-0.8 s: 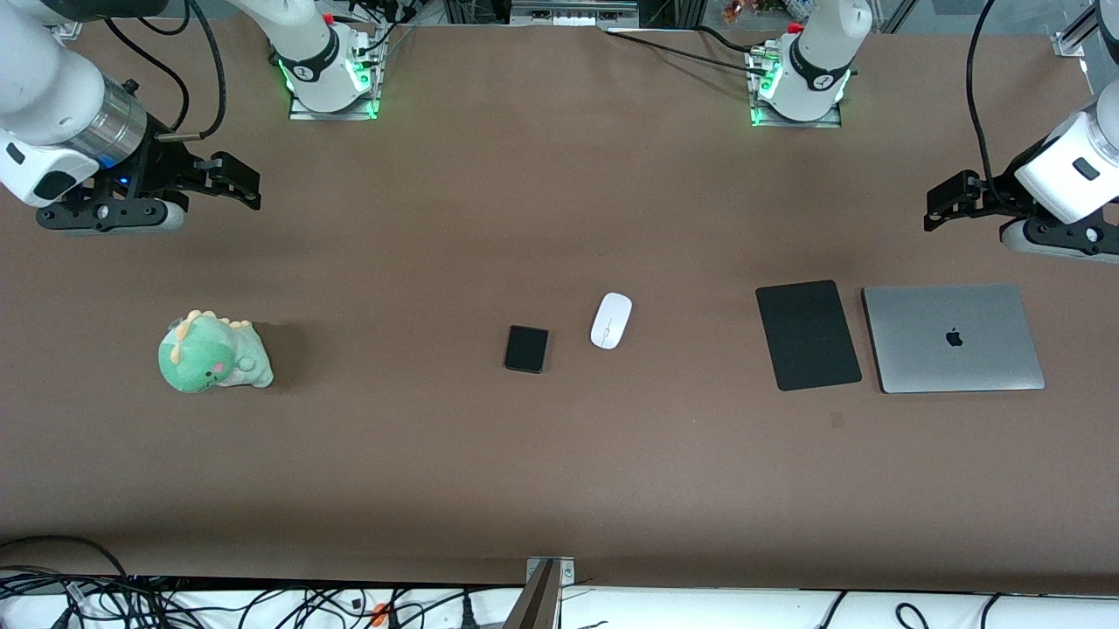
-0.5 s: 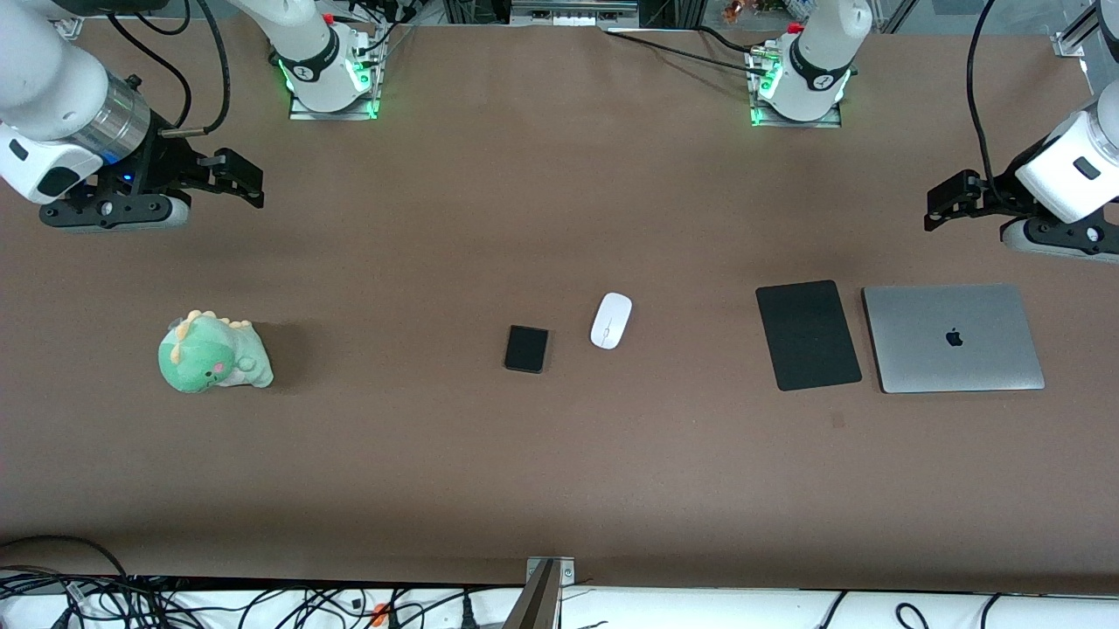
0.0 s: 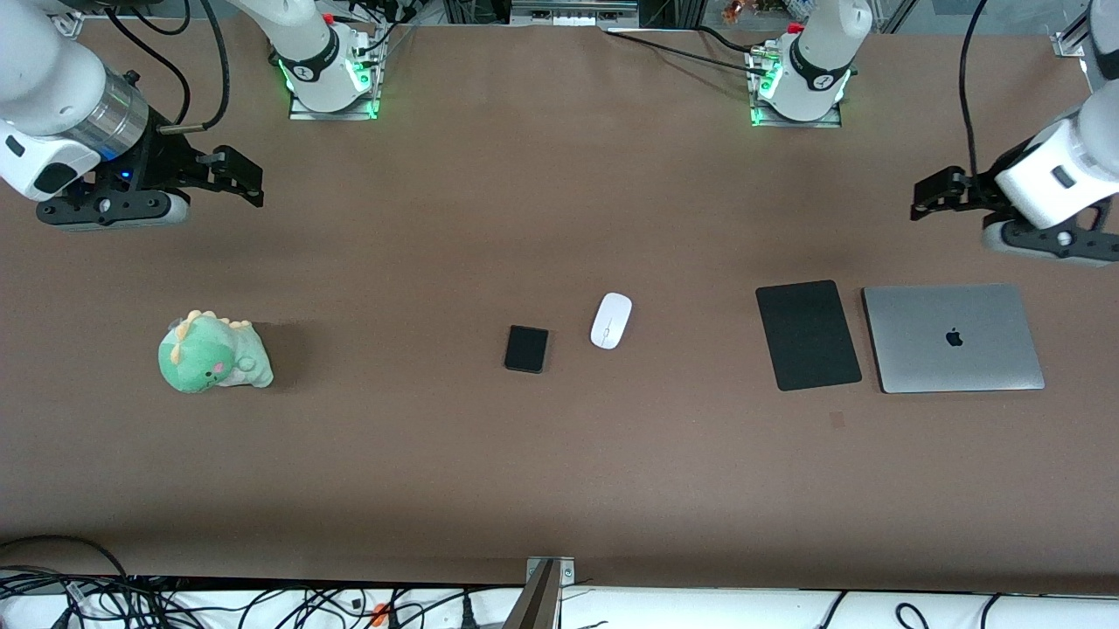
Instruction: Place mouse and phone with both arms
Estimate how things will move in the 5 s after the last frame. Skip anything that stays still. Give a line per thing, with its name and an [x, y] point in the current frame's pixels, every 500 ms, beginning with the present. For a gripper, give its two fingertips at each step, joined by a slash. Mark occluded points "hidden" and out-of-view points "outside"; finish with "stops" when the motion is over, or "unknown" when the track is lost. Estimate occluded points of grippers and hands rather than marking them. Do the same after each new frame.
white computer mouse: [610, 320] [610, 320] [610, 320] [610, 320] hidden hidden hidden [801, 321] [846, 345] [852, 351] [838, 343]
robot's left gripper: [914, 213]/[981, 224] [771, 251]/[824, 274] [659, 292]/[703, 321] [609, 307]/[648, 335] [584, 311]/[620, 338] [592, 313]/[618, 332] [624, 315]/[651, 330] [756, 328]/[791, 336] [828, 355]/[861, 355] [832, 360]/[862, 358] [813, 345]/[843, 343]
robot's right gripper: [190, 206]/[257, 201] [189, 206]/[256, 202] [189, 206]/[256, 202] [189, 206]/[256, 202] [191, 208]/[257, 204] [191, 208]/[257, 204] [191, 208]/[257, 204] [260, 240]/[323, 239] [419, 299]/[471, 306] [487, 322]/[533, 330] [501, 339]/[545, 343]

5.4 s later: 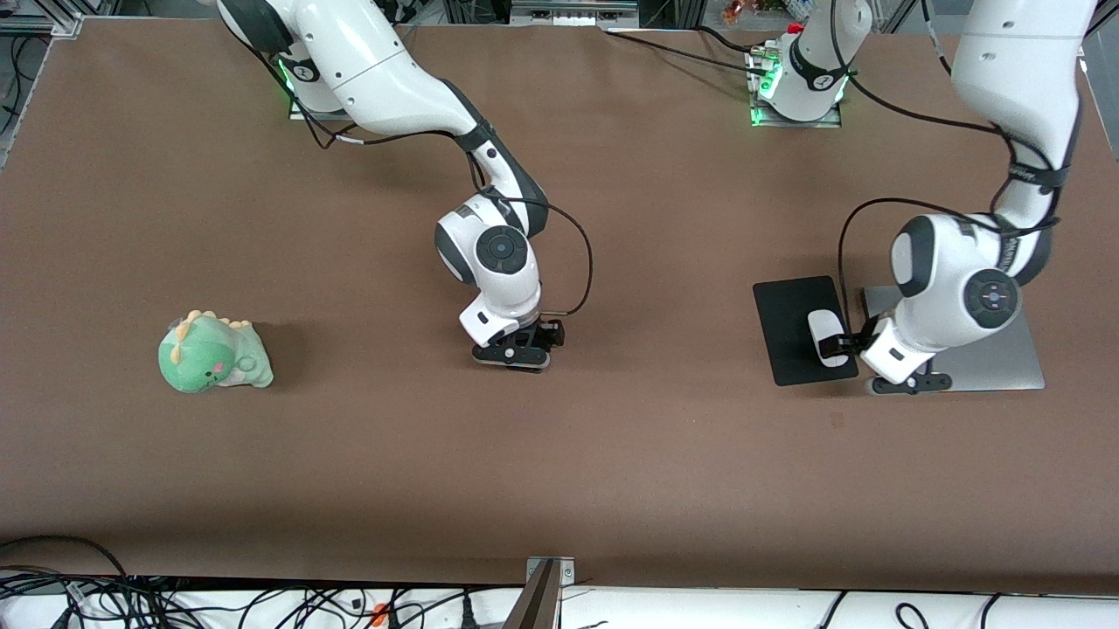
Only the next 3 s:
small black phone: [526, 349] [524, 350] [496, 361] [370, 372] [350, 365] stops
robot's left gripper: [823, 353]/[869, 350] [896, 337]/[955, 335] [938, 271]/[1007, 279] [945, 218]/[1018, 222] [955, 217]/[1028, 223] stops
robot's right gripper: [501, 343]/[546, 347] [504, 345]/[544, 349] [476, 360]/[514, 361] [346, 373]/[388, 366] [315, 363]/[353, 357] [312, 365]/[358, 359] [263, 316]/[320, 311]

